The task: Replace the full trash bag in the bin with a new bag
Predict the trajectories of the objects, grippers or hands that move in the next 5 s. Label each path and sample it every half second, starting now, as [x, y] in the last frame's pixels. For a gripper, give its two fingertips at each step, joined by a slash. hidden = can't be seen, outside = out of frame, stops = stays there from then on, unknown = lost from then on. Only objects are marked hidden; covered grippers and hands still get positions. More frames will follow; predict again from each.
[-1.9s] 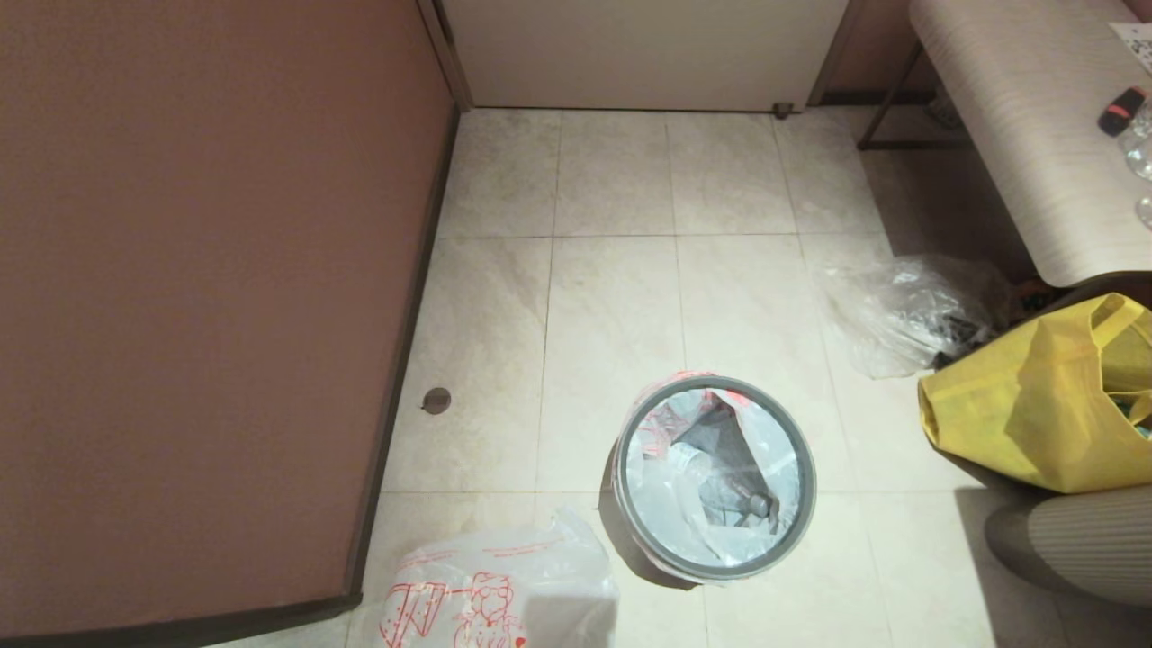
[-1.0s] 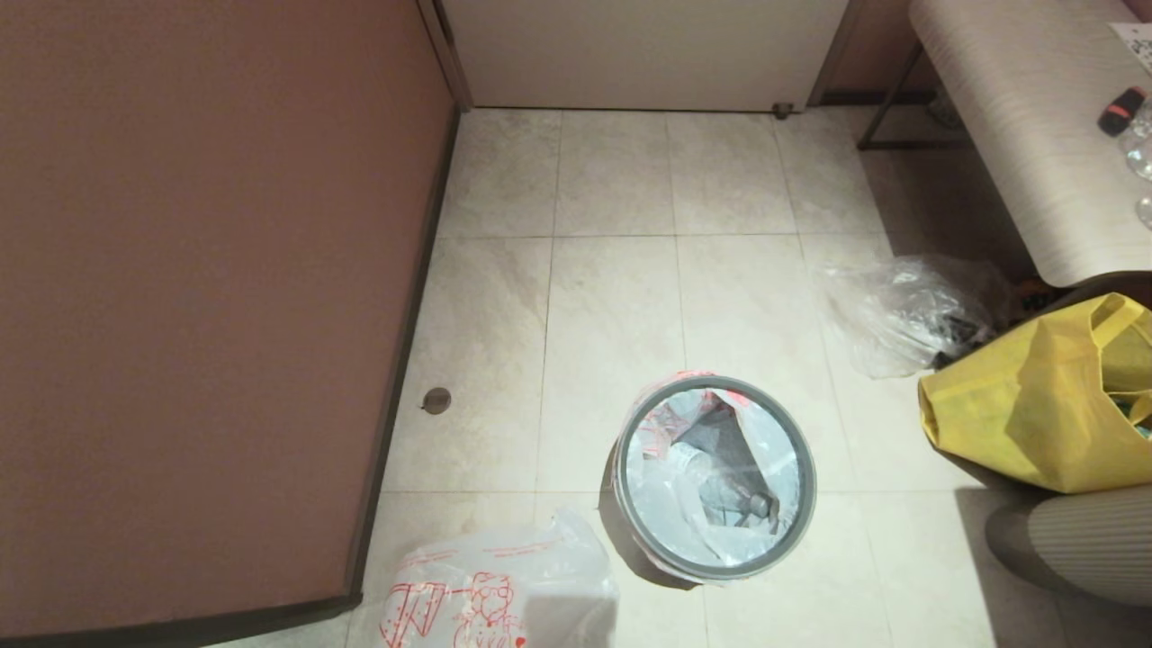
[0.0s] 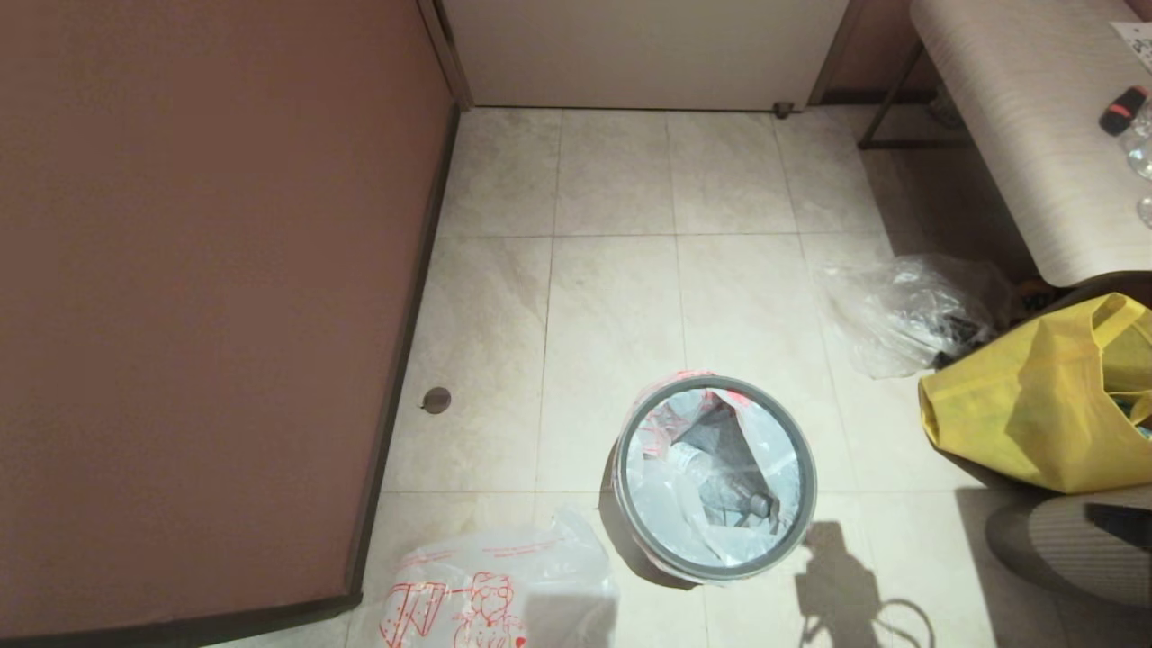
gray plastic bin ring: [716, 477] [716, 477] [716, 477] [716, 481] [713, 501] [715, 504] [728, 510] [799, 434] [847, 375] [868, 402] [862, 457]
robot's right gripper: [1086, 503]/[1089, 503] [905, 470]/[907, 470] [806, 465]/[838, 459] [809, 475]/[812, 474] [803, 467]/[806, 466] [806, 472]/[809, 471] [831, 473]/[835, 472] [911, 410]/[915, 410] [955, 363]/[960, 364] [977, 382]/[982, 382] [943, 457]/[947, 458]

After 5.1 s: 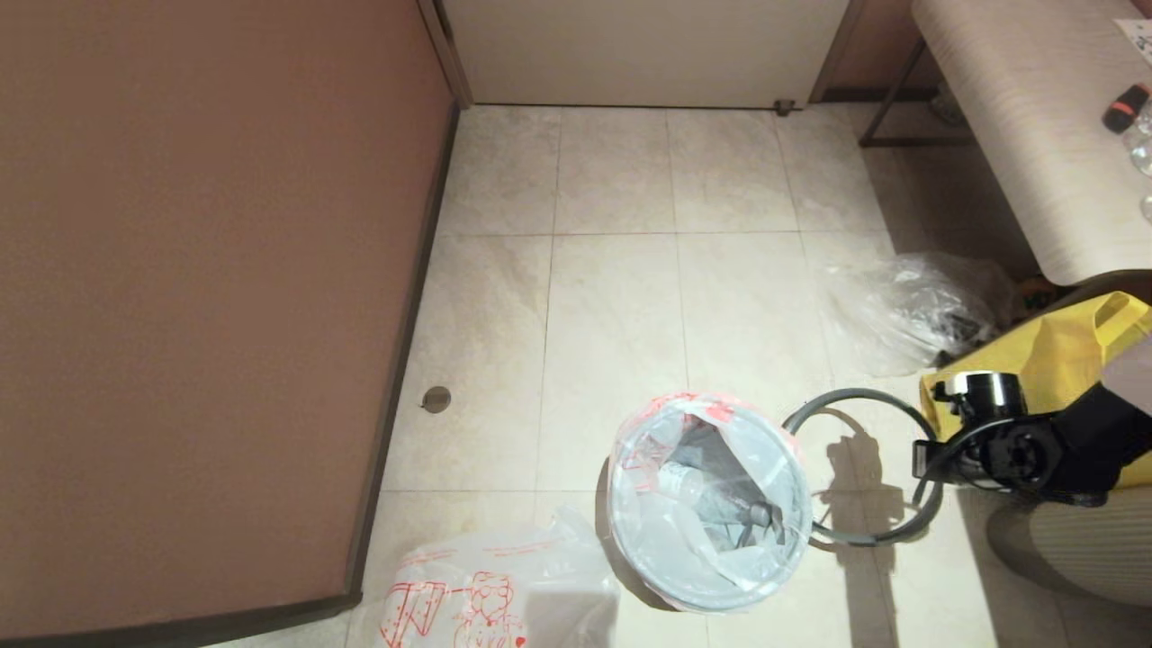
gray plastic bin ring: [859, 466] [815, 499] stops
round gray trash bin: [707, 502] [707, 502] [707, 502] [707, 502] [707, 502] [707, 502] [707, 502] [702, 497] [685, 483] stops
filled white trash bag with red print: [709, 500] [709, 500] [709, 500] [709, 500] [709, 500] [709, 500] [709, 500] [703, 495] [686, 481] stops
robot's right gripper: [938, 463]/[942, 464] [913, 474]/[954, 480] [889, 480]/[934, 488] [893, 513]/[895, 514] [868, 578]/[870, 579] [840, 603]/[842, 604] [820, 585]/[821, 585] [799, 554]/[801, 555] [780, 509]/[781, 510] [798, 582]/[800, 583] [760, 571]/[804, 587]

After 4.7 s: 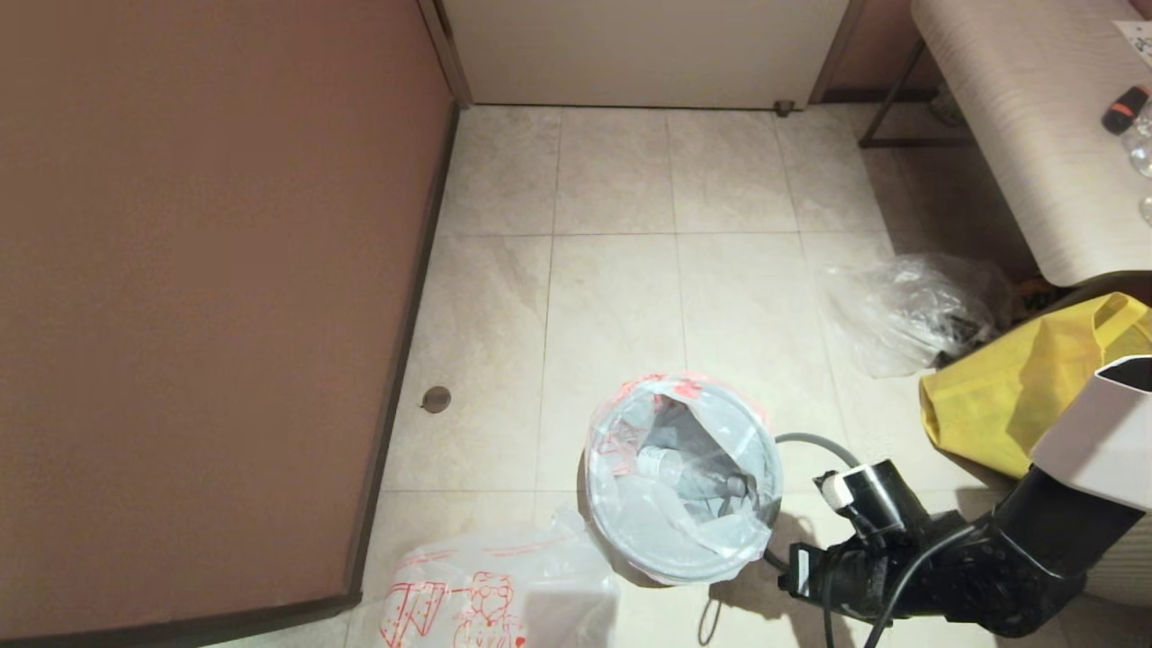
round gray trash bin: [682, 481] [678, 475] [673, 466] [663, 448] stops
filled white trash bag with red print: [684, 479] [679, 473] [673, 464] [663, 445] stops
robot's right gripper: [784, 584]/[802, 589] [752, 563]/[804, 580] [734, 544]/[797, 564] [729, 522]/[792, 545] [742, 520]/[805, 546] [739, 529]/[804, 550] [740, 533]/[807, 551] [741, 527]/[803, 541] [737, 529]/[801, 539] [730, 519]/[793, 529] [734, 534]/[797, 541]

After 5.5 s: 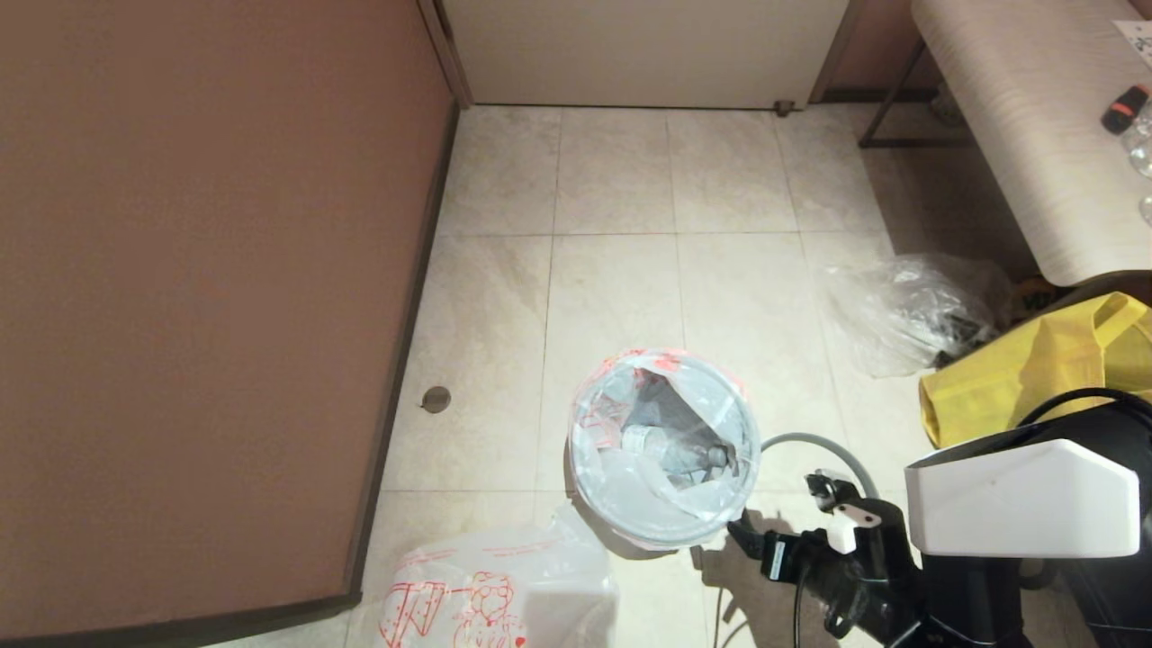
robot's right gripper: [733, 529]/[796, 539] [729, 519]/[791, 531] [725, 513]/[787, 526] [725, 512]/[786, 526] [727, 507]/[791, 518] [726, 512]/[792, 522] [739, 521]/[807, 526] [774, 532]/[847, 540] [822, 530]/[904, 530] [868, 529]/[871, 528] [833, 585]/[835, 585]

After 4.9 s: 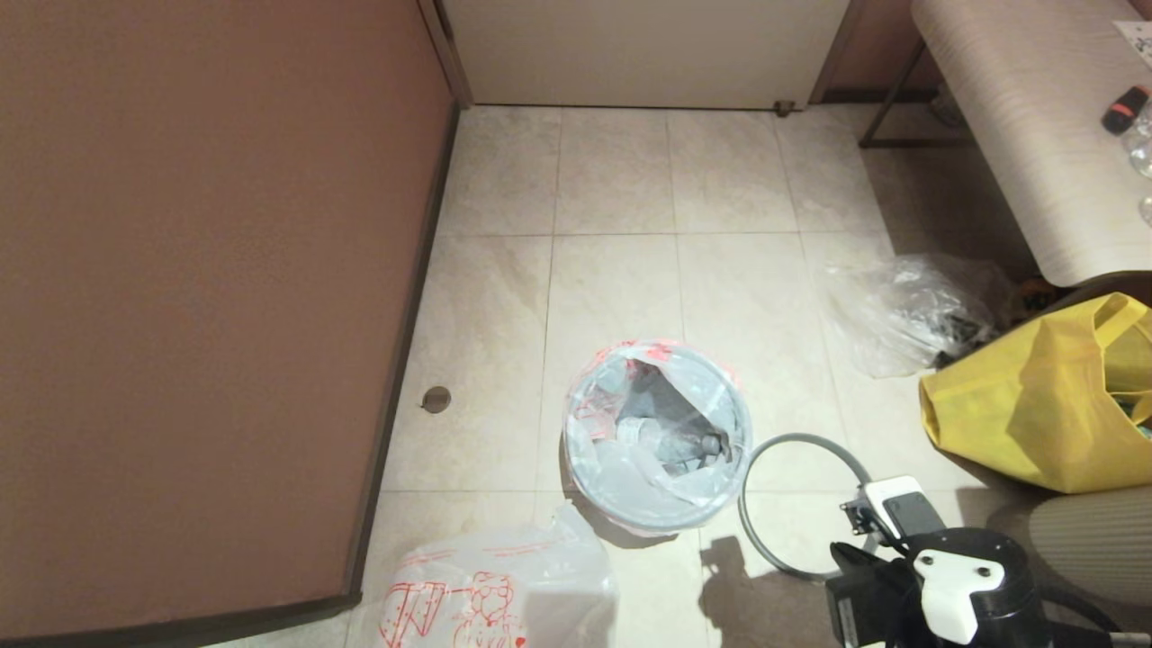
round gray trash bin: [657, 441] [657, 441] [657, 441] [657, 441] [656, 439] [651, 427] [647, 415] [645, 403] [643, 392] [650, 385] [663, 381]
filled white trash bag with red print: [659, 439] [659, 439] [659, 439] [659, 439] [658, 437] [651, 424] [647, 411] [645, 400] [643, 388] [651, 382] [664, 379]
robot's right gripper: [840, 551]/[842, 551] [812, 613]/[814, 613] [750, 535]/[798, 540] [730, 519]/[792, 528] [721, 512]/[787, 522] [724, 488]/[787, 504] [718, 478]/[777, 500] [722, 487]/[782, 515] [709, 432]/[763, 464] [750, 388]/[800, 423] [764, 417]/[815, 459]

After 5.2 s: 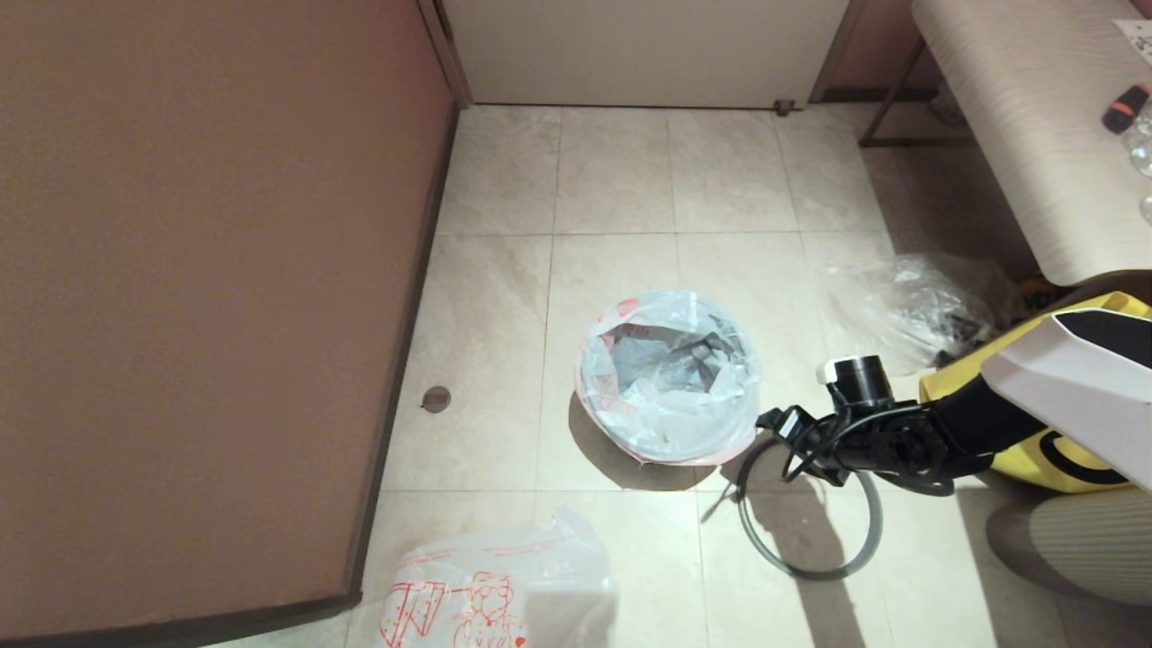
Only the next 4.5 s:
round gray trash bin: [668, 380] [668, 380] [671, 379] [681, 379] [686, 378] [687, 376] stops
filled white trash bag with red print: [670, 378] [670, 378] [673, 376] [682, 374] [689, 375] [691, 372] [698, 370] stops
robot's right gripper: [756, 422]/[807, 464] [753, 421]/[794, 454] [772, 437]/[773, 438] [777, 442]/[779, 443] [784, 437]/[785, 437] [808, 388]/[810, 388] [811, 346]/[813, 346] [810, 314]/[812, 314] [842, 343]/[843, 343] [846, 353]/[848, 353]

